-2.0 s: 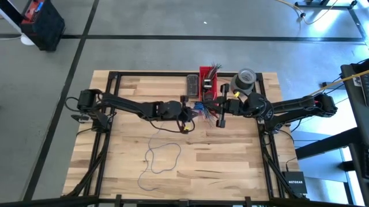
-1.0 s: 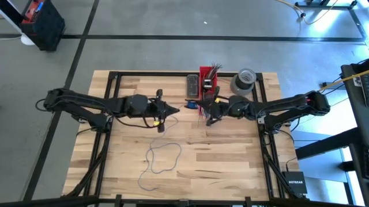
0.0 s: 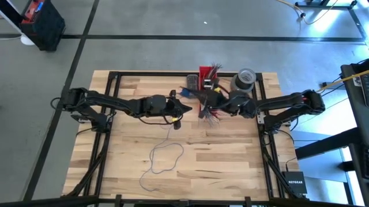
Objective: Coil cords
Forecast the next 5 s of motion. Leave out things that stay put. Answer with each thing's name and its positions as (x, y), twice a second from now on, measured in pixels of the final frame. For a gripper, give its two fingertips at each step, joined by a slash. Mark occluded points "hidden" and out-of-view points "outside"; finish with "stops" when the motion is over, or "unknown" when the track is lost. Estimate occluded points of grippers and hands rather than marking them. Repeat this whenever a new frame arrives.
blue cord spool: (185, 93) (187, 93) (187, 94) (187, 95) (187, 96) (187, 96) (186, 97) (185, 100) (188, 101) (186, 105) (185, 107)
robot's left gripper: (192, 109)/(192, 109) (192, 109)/(192, 110) (189, 119)/(189, 119) (191, 115)/(191, 120) (182, 110)/(183, 117) (184, 111)/(185, 116) (189, 112)/(189, 112) (194, 106)/(194, 106) (193, 107)/(193, 107) (193, 115)/(193, 116) (193, 108)/(193, 108)
robot's right gripper: (190, 90)/(190, 90) (193, 89)/(193, 89) (192, 91)/(192, 91) (192, 92)/(192, 92) (192, 93)/(192, 93) (192, 93)/(192, 93) (191, 93)/(191, 93) (187, 98)/(187, 98) (193, 99)/(194, 99) (194, 98)/(194, 98) (189, 105)/(189, 105)

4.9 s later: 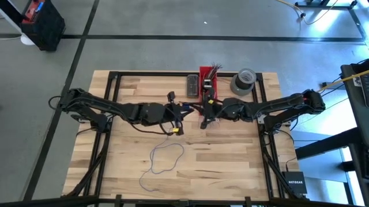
blue cord spool: (185, 108) (186, 107) (186, 108) (187, 106) (187, 108) (186, 105) (191, 98) (197, 91) (203, 85) (201, 101) (195, 105)
robot's left gripper: (194, 108)/(194, 109) (190, 109)/(190, 109) (191, 113)/(191, 113) (190, 115)/(190, 115) (190, 112)/(190, 112) (192, 110)/(192, 110) (193, 109)/(193, 109) (193, 110)/(193, 110) (191, 111)/(191, 111) (181, 102)/(181, 103) (176, 103)/(176, 103)
robot's right gripper: (189, 105)/(189, 104) (189, 104)/(189, 104) (190, 104)/(190, 103) (190, 103)/(190, 103) (189, 105)/(189, 105) (189, 103)/(189, 103) (194, 95)/(194, 95) (203, 87)/(203, 86) (212, 79)/(212, 79) (202, 101)/(202, 100) (198, 102)/(198, 101)

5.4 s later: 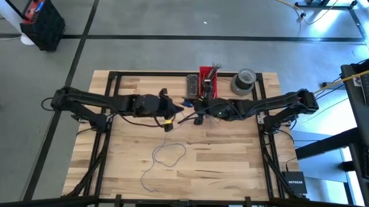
blue cord spool: (188, 103) (182, 102) (187, 99) (193, 102) (199, 104) (203, 106) (197, 105) (193, 104) (190, 108) (189, 112) (185, 108)
robot's left gripper: (184, 109)/(184, 109) (192, 112)/(192, 113) (192, 111)/(192, 111) (192, 111)/(192, 111) (190, 111)/(190, 111) (183, 96)/(183, 97) (183, 99)/(183, 99) (181, 97)/(182, 97) (181, 100)/(181, 100) (175, 99)/(175, 99) (177, 102)/(178, 103)
robot's right gripper: (188, 100)/(189, 100) (183, 98)/(183, 97) (190, 95)/(190, 94) (202, 93)/(202, 93) (209, 91)/(209, 91) (205, 100)/(205, 100) (195, 103)/(195, 103) (190, 108)/(190, 108) (187, 107)/(187, 107) (193, 107)/(193, 107) (189, 104)/(189, 104)

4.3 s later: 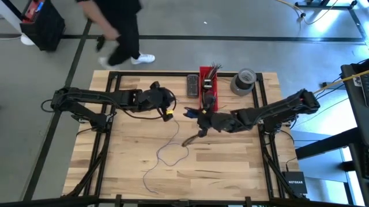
blue cord spool: (191, 114) (187, 110) (182, 106) (178, 102) (188, 96) (195, 101) (202, 109) (199, 114) (195, 115) (193, 106) (192, 110)
robot's left gripper: (175, 98)/(175, 98) (177, 102)/(177, 102) (182, 108)/(182, 108) (185, 113)/(185, 113) (185, 112)/(185, 112) (184, 113)/(184, 113) (181, 105)/(181, 105) (181, 106)/(181, 106) (177, 106)/(177, 106) (177, 110)/(177, 110) (171, 102)/(171, 102)
robot's right gripper: (191, 110)/(191, 110) (190, 105)/(190, 105) (184, 101)/(184, 101) (180, 98)/(180, 98) (191, 91)/(191, 90) (211, 84)/(211, 83) (204, 105)/(204, 105) (198, 110)/(198, 110) (195, 110)/(196, 109) (196, 101)/(196, 101) (192, 107)/(192, 107)

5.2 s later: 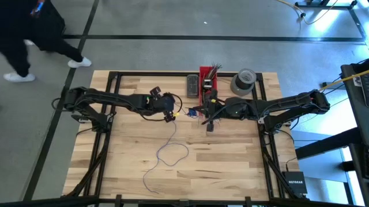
blue cord spool: (192, 113) (194, 109) (191, 107) (192, 107) (192, 107) (192, 108) (192, 108) (191, 108) (189, 108) (190, 109) (203, 116)
robot's left gripper: (170, 101)/(170, 102) (171, 106)/(172, 106) (173, 109)/(174, 113) (180, 116)/(180, 121) (178, 120)/(178, 125) (176, 116)/(177, 121) (181, 120)/(181, 126) (183, 124)/(183, 125) (194, 122)/(194, 122) (191, 118)/(191, 119) (186, 117)/(186, 117)
robot's right gripper: (193, 109)/(193, 109) (195, 106)/(195, 105) (193, 103)/(193, 102) (193, 103)/(194, 103) (193, 103)/(193, 103) (194, 104)/(194, 104) (194, 104)/(194, 104) (193, 104)/(193, 103) (185, 107)/(185, 107) (191, 104)/(191, 104) (206, 113)/(206, 113)

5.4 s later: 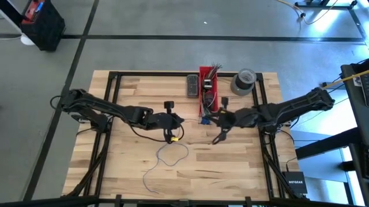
blue cord spool: (205, 121) (195, 117) (186, 113) (187, 108) (192, 105) (193, 106) (194, 105) (195, 103) (197, 101) stops
robot's left gripper: (184, 119)/(184, 120) (189, 121)/(189, 121) (194, 122)/(194, 122) (194, 119)/(194, 120) (194, 119)/(194, 119) (194, 120)/(194, 120) (193, 120)/(193, 120) (196, 119)/(196, 119) (195, 120)/(195, 122) (191, 120)/(191, 124) (188, 120)/(189, 124)
robot's right gripper: (204, 117)/(204, 117) (193, 114)/(193, 114) (186, 109)/(186, 109) (190, 103)/(190, 102) (198, 98)/(198, 98) (199, 100)/(199, 99) (199, 99)/(199, 99) (202, 94)/(202, 94) stops

